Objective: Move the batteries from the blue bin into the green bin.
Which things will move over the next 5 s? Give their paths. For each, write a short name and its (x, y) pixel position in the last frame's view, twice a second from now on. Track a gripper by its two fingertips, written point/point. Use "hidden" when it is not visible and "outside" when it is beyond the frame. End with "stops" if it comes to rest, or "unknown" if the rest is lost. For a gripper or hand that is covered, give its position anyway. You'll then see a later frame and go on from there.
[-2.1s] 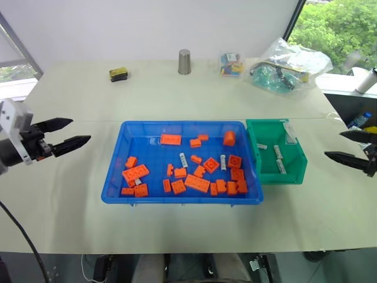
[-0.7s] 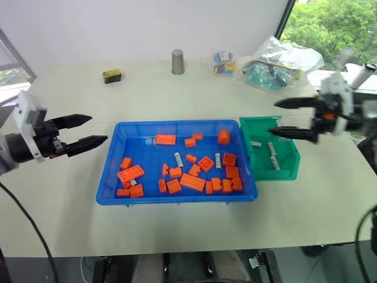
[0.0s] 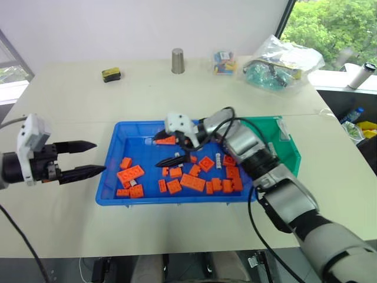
white battery: (132, 180) (131, 180) (129, 180) (127, 180) (124, 181) (125, 181) (124, 181) (124, 182) (125, 181) (125, 180) (130, 174)
large orange brick: (131, 173) (130, 173) (130, 172) (125, 160) (128, 154) stops
left gripper: (97, 145)/(106, 168) (89, 147)/(100, 169) (91, 145)/(102, 167) (94, 144)/(106, 166) (97, 141)/(109, 164) (95, 138)/(107, 160) (94, 138)/(106, 159) (95, 137)/(107, 158) (93, 138)/(105, 159) (92, 137)/(104, 159) (95, 135)/(107, 157)
right gripper: (153, 139)/(155, 166) (132, 155)/(134, 183) (134, 160)/(135, 178) (134, 152)/(132, 164) (138, 145)/(131, 161) (132, 160)/(126, 183) (129, 170)/(123, 190) (127, 172)/(122, 192) (128, 170)/(123, 192) (128, 169)/(125, 190) (132, 166)/(129, 183)

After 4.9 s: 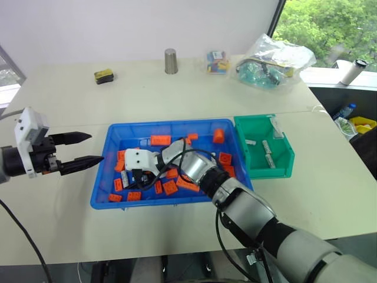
white battery: (125, 179) (150, 153) (250, 121) (265, 157) (266, 156) (267, 155) hidden (265, 155) (266, 156) hidden hidden
white battery: hidden (180, 160) (182, 159) (180, 159) (181, 159) (181, 158) (181, 158) (180, 156) (180, 153) (181, 153) (212, 145)
white battery: (213, 160) hidden (223, 162) (219, 160) (221, 161) (221, 161) hidden hidden hidden (217, 160) (217, 160)
large orange brick: (128, 154) (134, 152) stops
green bin: (264, 146) (272, 149) (276, 151) (272, 148) stops
blue bin: (172, 164) (178, 163) stops
left gripper: (92, 136)/(104, 157) (106, 134)/(117, 156) (147, 121)/(152, 149) (148, 121)/(152, 148) (143, 121)/(149, 147) (138, 120)/(145, 145) (137, 120)/(145, 145) (137, 116)/(145, 141) (137, 114)/(145, 140) (138, 110)/(146, 135) (146, 118)/(152, 145)
right gripper: (127, 171)/(125, 188) (152, 144)/(147, 162) (256, 116)/(242, 126) (280, 108)/(256, 120) (203, 125)/(190, 142) (185, 143)/(174, 156) (189, 152)/(179, 162) (186, 155)/(179, 163) (185, 153)/(181, 159) (186, 152)/(180, 157) (214, 143)/(208, 148)

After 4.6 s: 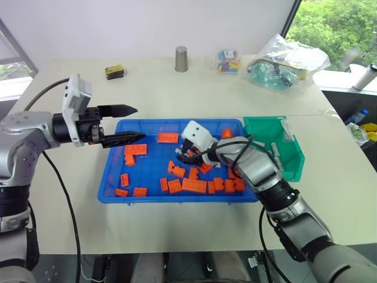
white battery: (181, 153) (219, 143) (258, 134) (272, 151) (272, 158) (271, 157) hidden hidden hidden hidden hidden
white battery: (217, 160) (216, 160) (215, 160) (216, 160) (216, 160) (214, 160) (212, 160) (213, 160) (214, 160) (214, 161) (241, 156)
left gripper: (138, 110)/(146, 135) (148, 120)/(153, 147) (158, 129)/(160, 159) (164, 133)/(165, 163) (167, 129)/(168, 159) (169, 128)/(171, 158) (168, 127)/(171, 157) (167, 126)/(171, 156) (168, 124)/(171, 154) (166, 123)/(171, 152) (165, 119)/(169, 147)
right gripper: (183, 150)/(177, 157) (222, 141)/(215, 146) (261, 132)/(254, 136) (257, 129)/(250, 140) (232, 126)/(224, 151) (224, 138)/(222, 164) (219, 141)/(218, 166) (216, 143)/(215, 169) (214, 149)/(213, 171) (214, 153)/(213, 171) (247, 140)/(237, 156)

